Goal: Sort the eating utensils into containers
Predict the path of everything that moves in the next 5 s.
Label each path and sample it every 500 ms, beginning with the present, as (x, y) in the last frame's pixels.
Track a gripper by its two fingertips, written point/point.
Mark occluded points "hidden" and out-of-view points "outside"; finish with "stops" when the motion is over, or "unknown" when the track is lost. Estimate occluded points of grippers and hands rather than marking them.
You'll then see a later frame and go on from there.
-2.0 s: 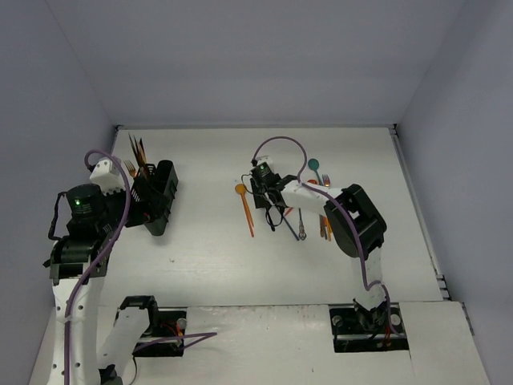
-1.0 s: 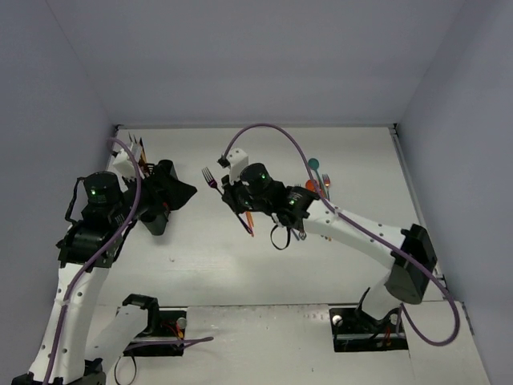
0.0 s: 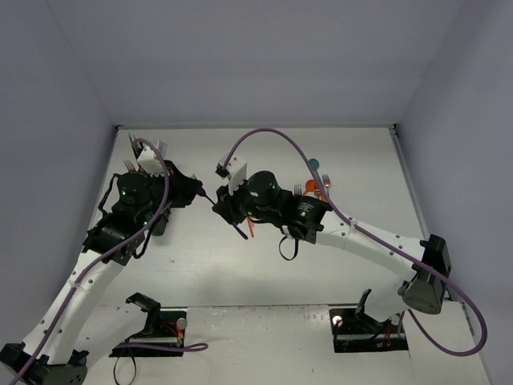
dark purple fork: (220, 208) (180, 193) hidden hidden hidden hidden hidden hidden hidden (136, 184) (136, 184)
iridescent fork with ornate handle: (300, 213) (300, 213) (300, 213) (300, 213) (300, 213) (300, 213) (296, 211) (290, 209) (274, 203) (240, 209) (239, 208)
robot's left gripper: (199, 182)/(201, 181) (147, 160)/(150, 160) (105, 141)/(108, 141) (112, 152)/(114, 151) (109, 166)/(130, 164) (116, 172)/(146, 166) (142, 194)/(168, 189) (149, 199)/(174, 193) (172, 194)/(194, 191) (205, 196)/(226, 196) (216, 194)/(230, 195)
robot's right gripper: (213, 208)/(217, 203) (240, 206)/(259, 192) (268, 207)/(289, 196) (273, 213)/(294, 203) (286, 210)/(306, 205) (297, 213)/(307, 212) (294, 212)/(301, 212) (289, 210)/(291, 210) (268, 206)/(270, 205) (238, 210)/(239, 209) (236, 210)/(238, 208)

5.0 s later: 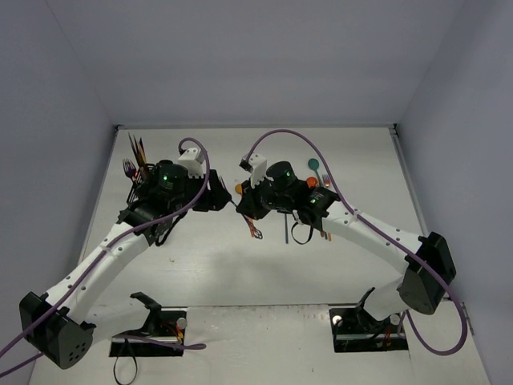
iridescent fork with ornate handle: (239, 208) (236, 208) (207, 197) (159, 177) hidden hidden hidden hidden hidden hidden hidden
robot's left gripper: (216, 195)/(230, 196) (221, 182)/(227, 182) (216, 180)/(218, 180) (134, 146)/(137, 146) (116, 141)/(119, 141) (114, 142)/(117, 143) (112, 156)/(126, 157) (101, 160)/(134, 153) (150, 208)/(177, 204) stops
robot's right gripper: (236, 210)/(238, 208) (235, 209)/(237, 208) (231, 213)/(243, 203) (257, 206)/(273, 195) (270, 209)/(287, 200) (274, 212)/(291, 203) (279, 211)/(297, 204) (310, 206)/(323, 206) (313, 203)/(322, 203) stops

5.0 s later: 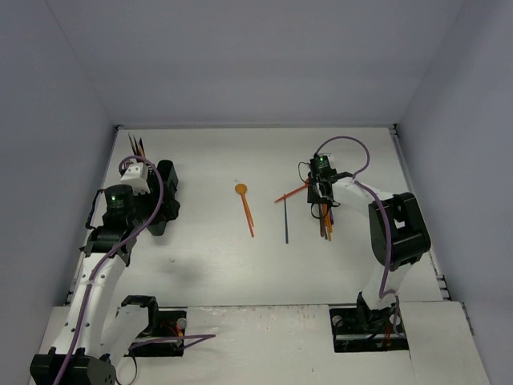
copper fork: (320, 211) (318, 210) (317, 208) (314, 204) (305, 213) (302, 218) (302, 218) (302, 218) (300, 214) (283, 192) (263, 201)
blue chopstick: (322, 215) (321, 215) (320, 214) (317, 211) (310, 219) stops
robot's left gripper: (152, 208)/(178, 204) (152, 208)/(179, 204) (152, 208)/(179, 204) (153, 208)/(180, 204) (154, 207)/(181, 204) (155, 207)/(181, 204) (155, 207)/(181, 204) (155, 207)/(181, 204) (155, 207)/(181, 204) (189, 190)/(212, 192) (227, 183)/(252, 189)
robot's right gripper: (313, 201)/(320, 201) (314, 202)/(320, 202) (317, 201)/(319, 201) (316, 189)/(318, 189) (296, 210)/(301, 209) (297, 213)/(307, 212) (299, 216)/(305, 216) (298, 220)/(304, 220) (299, 216)/(301, 216) (280, 198)/(283, 197) (263, 209)/(265, 207)

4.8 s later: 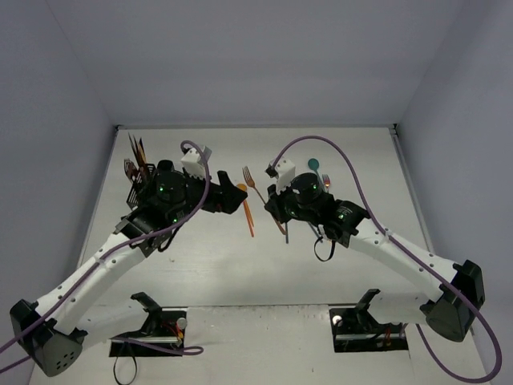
copper fork: (265, 201) (260, 203) (257, 204) hidden hidden hidden hidden hidden (132, 187) stops
robot's left gripper: (221, 187)/(245, 192) (234, 180)/(251, 184) (244, 174)/(247, 175) (176, 154)/(179, 155) (109, 134)/(112, 134) (121, 155)/(123, 155) (114, 163)/(129, 162) (120, 162)/(149, 159) (146, 192)/(172, 190) (150, 192)/(175, 190) (151, 192)/(176, 190)
robot's right gripper: (266, 206)/(268, 204) (260, 210)/(262, 208) (256, 210)/(262, 204) (261, 215)/(277, 201) (268, 216)/(285, 203) (274, 216)/(291, 204) (297, 198)/(318, 193) (328, 188)/(341, 189) (329, 191)/(335, 192) (326, 188)/(332, 188) (332, 190)/(335, 190)

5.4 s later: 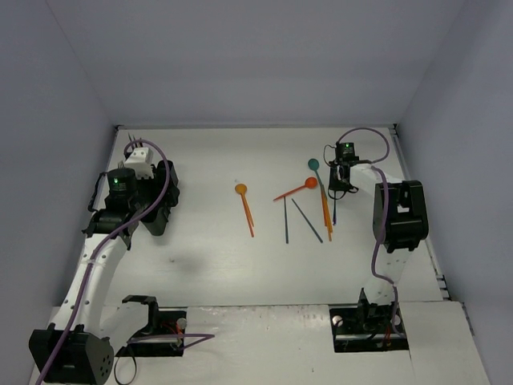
iridescent fork with blue-purple handle: (334, 199) (310, 193) (276, 191) (260, 197) (236, 188) (205, 179) hidden hidden (134, 170) (138, 178) hidden
robot's left gripper: (153, 192)/(178, 190) (188, 180)/(210, 183) (231, 171)/(249, 174) (245, 173)/(255, 173) (244, 169)/(245, 169) (171, 150)/(174, 150) (118, 147)/(121, 146) (116, 147)/(118, 145) (115, 144)/(117, 142) (128, 167)/(132, 164) (131, 163)/(150, 154)
robot's right gripper: (334, 190)/(336, 190) (322, 165)/(324, 165) (264, 184)/(266, 182) (252, 188)/(254, 186) (246, 191)/(253, 183) (253, 206)/(267, 192) (264, 210)/(279, 197) (268, 210)/(283, 198) (268, 210)/(283, 198) (268, 211)/(283, 199) (284, 206)/(298, 200)

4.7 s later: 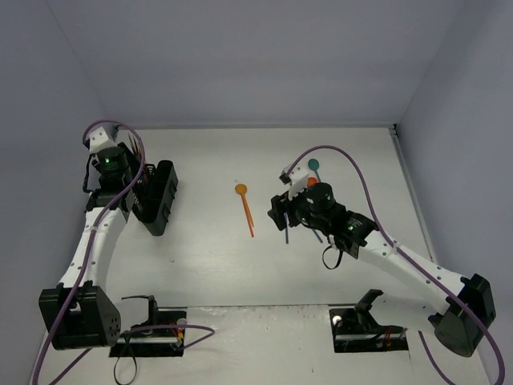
yellow-orange spoon: (245, 204) (245, 204) (245, 204) (245, 204) (245, 204) (245, 204) (245, 200) (242, 190) (240, 188) (209, 149) hidden
orange chopstick: (248, 216) (248, 216) (248, 216) (248, 216) (248, 216) (248, 216) (248, 216) (246, 213) (230, 218) stops
robot's left gripper: (124, 169)/(135, 162) (150, 166)/(170, 160) (189, 194)/(208, 191) (230, 188)/(247, 185) (238, 197)/(250, 195) (241, 196)/(248, 195) (240, 191)/(246, 190) (236, 184)/(243, 183) (239, 182)/(241, 182) (213, 138)/(216, 138) (164, 127)/(167, 127)
robot's right gripper: (269, 211)/(285, 200) (286, 206)/(299, 202) (279, 211)/(291, 208) (298, 206)/(311, 205) (298, 206)/(311, 205) (299, 209)/(312, 208) stops

